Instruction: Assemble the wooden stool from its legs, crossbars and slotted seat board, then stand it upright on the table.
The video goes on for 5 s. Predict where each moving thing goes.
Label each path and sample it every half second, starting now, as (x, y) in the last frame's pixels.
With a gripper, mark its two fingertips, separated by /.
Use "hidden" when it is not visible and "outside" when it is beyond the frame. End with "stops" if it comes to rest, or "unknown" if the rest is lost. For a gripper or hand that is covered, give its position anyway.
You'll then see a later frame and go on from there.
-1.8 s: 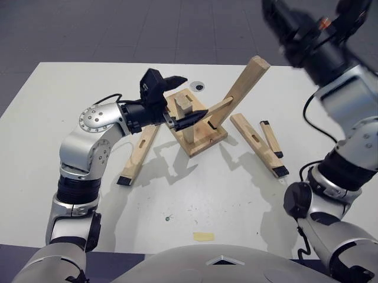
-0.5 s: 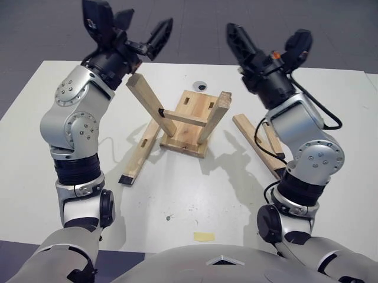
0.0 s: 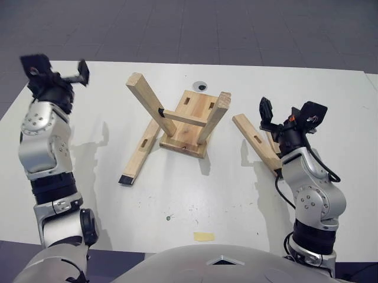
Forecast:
wooden stool seat with two legs and a crossbar: (185, 119) (194, 120) (196, 120) (199, 123) (188, 129) (168, 135) (171, 133) (176, 125) (182, 121) (183, 120) (185, 125)
slotted wooden leg: (141, 150) (141, 150) (141, 150) (143, 150) (137, 148) (124, 144) stops
left gripper: (37, 61)/(83, 61) (114, 106)/(155, 109) (94, 92)/(139, 90) (115, 109)/(156, 112) (99, 102)/(140, 106) (61, 73)/(103, 73) (113, 84)/(144, 89) (151, 76)/(181, 82) (155, 65)/(187, 76) (133, 55)/(169, 73) (132, 63)/(168, 82)
right gripper: (263, 98)/(301, 110) (234, 121)/(267, 119) (264, 113)/(304, 119) (249, 119)/(286, 117) (222, 128)/(254, 117) (194, 135)/(220, 118) (211, 126)/(239, 116) (208, 129)/(235, 117) (213, 138)/(240, 123) (226, 149)/(253, 131) (212, 168)/(234, 146)

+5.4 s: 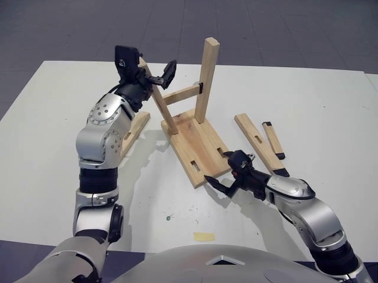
wooden stool seat with two legs and a crossbar: (192, 123) (199, 120) stops
short wooden crossbar with black ends: (273, 140) (273, 140) (273, 140) (273, 140) (272, 140) (272, 139) (271, 139) (300, 36) (221, 34) (208, 40) (190, 32)
left gripper: (137, 57)/(175, 61) (159, 44)/(196, 46) (142, 9)/(187, 10) (134, 4)/(178, 4) (130, 11)/(171, 12) (126, 20)/(166, 21) (119, 23)/(158, 25) (137, 0)/(183, 0) (212, 0)/(246, 0) (206, 0)/(226, 0) (179, 0)/(192, 0)
right gripper: (205, 176)/(224, 154) (211, 137)/(236, 123) (267, 131)/(298, 128) (275, 135)/(305, 134) (271, 140)/(295, 139) (270, 144)/(288, 141) (270, 147)/(282, 143) (292, 56)/(311, 51) (220, 56)/(237, 45) (209, 65)/(226, 54) (217, 64)/(237, 52)

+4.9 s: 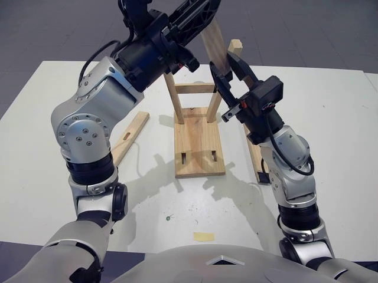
short wooden crossbar with black ends: (213, 38) (97, 8) (114, 120) (115, 122) stops
left gripper: (207, 0)/(220, 0) (66, 0)/(81, 0) (96, 97)/(106, 99) (99, 100)/(108, 102) (102, 102)/(111, 104) (105, 105)/(113, 107) (107, 108)/(115, 109) (107, 111)/(118, 111) (101, 114)/(125, 110) (92, 75)/(124, 79) (85, 44)/(123, 50)
right gripper: (211, 63)/(227, 52) (240, 69)/(273, 52) (269, 74)/(320, 62) (267, 74)/(317, 62) (266, 74)/(315, 62) (264, 74)/(313, 61) (263, 73)/(312, 60) (262, 72)/(311, 58) (260, 70)/(309, 55) (257, 70)/(305, 55) (255, 71)/(303, 58)

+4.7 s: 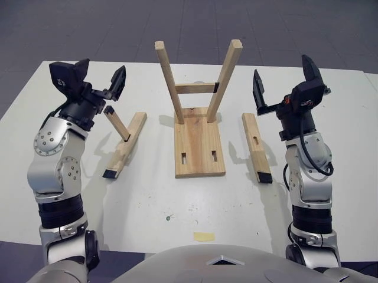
slotted wooden leg: (126, 145) (126, 145) (126, 145) (126, 145) (126, 145) (126, 145) (126, 145) (125, 146) (124, 146) (125, 146) (125, 117)
left gripper: (88, 60)/(124, 66) (83, 34)/(123, 39) (89, 58)/(128, 63) (89, 60)/(129, 65) (96, 69)/(135, 72) (94, 77)/(131, 82) (100, 113)/(129, 121) (105, 135)/(129, 146) (110, 135)/(132, 146) (114, 145)/(132, 156) (111, 119)/(127, 126)
right gripper: (256, 70)/(304, 55) (255, 72)/(302, 59) (254, 73)/(301, 61) (254, 71)/(302, 58) (253, 71)/(301, 58) (254, 78)/(301, 68) (257, 91)/(303, 84) (251, 94)/(297, 89) (249, 98)/(294, 94) (251, 98)/(296, 96) (261, 87)/(305, 88)

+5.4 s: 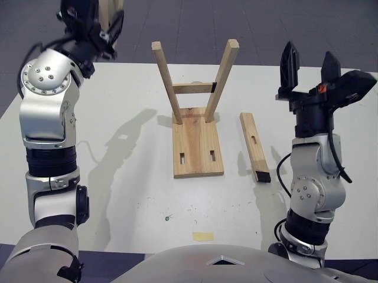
slotted wooden leg: (110, 3) (177, 18) (217, 44) (230, 51) (244, 58) (257, 83) (261, 117) (259, 121) (257, 124) (254, 124) (250, 121)
short wooden crossbar with black ends: hidden hidden (183, 36) (195, 48) (212, 51) (232, 70) (235, 112) (229, 123) (224, 135) (220, 137) (217, 134)
left gripper: (96, 7)/(121, 11) (160, 21)/(182, 34) (187, 56)/(204, 76) (194, 64)/(209, 85) (193, 71)/(209, 96) (153, 62)/(182, 87) (108, 49)/(151, 66) (118, 61)/(159, 77) (127, 73)/(166, 88) (131, 77)/(170, 92) (131, 78)/(170, 91)
right gripper: (290, 42)/(328, 52) (284, 0)/(294, 9) (250, 5)/(258, 23) (244, 17)/(253, 36) (250, 29)/(258, 47) (266, 60)/(272, 74) (265, 99)/(273, 110) (258, 105)/(270, 114) (251, 112)/(267, 118) (270, 90)/(288, 94) (305, 49)/(325, 51)

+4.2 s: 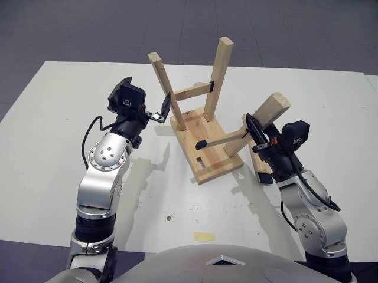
wooden stool seat with two legs and a crossbar: (200, 120) (198, 119) (196, 117) stops
slotted wooden leg: (256, 126) (252, 123) (249, 120) (246, 117) stops
slotted wooden leg: (256, 148) (256, 148) (256, 148) (256, 148) (256, 148) (256, 148) (269, 119) (309, 14) (248, 15) (232, 22) (233, 22)
short wooden crossbar with black ends: (222, 139) (219, 136) (215, 133) (212, 130) stops
left gripper: (131, 77)/(169, 93) (131, 77)/(170, 92) (132, 78)/(170, 91) (132, 79)/(170, 91) (131, 83)/(169, 95) (131, 84)/(169, 96) (131, 68)/(170, 78) (137, 0)/(181, 0) (159, 0)/(207, 0) (159, 0)/(195, 0) (168, 0)/(195, 0)
right gripper: (248, 114)/(266, 120) (284, 74)/(303, 77) (320, 33)/(340, 34) (334, 23)/(355, 22) (259, 139)/(285, 132) (249, 164)/(269, 157) (265, 133)/(285, 128) (293, 27)/(327, 18) (231, 25)/(269, 4) (224, 46)/(256, 19) (234, 41)/(273, 17)

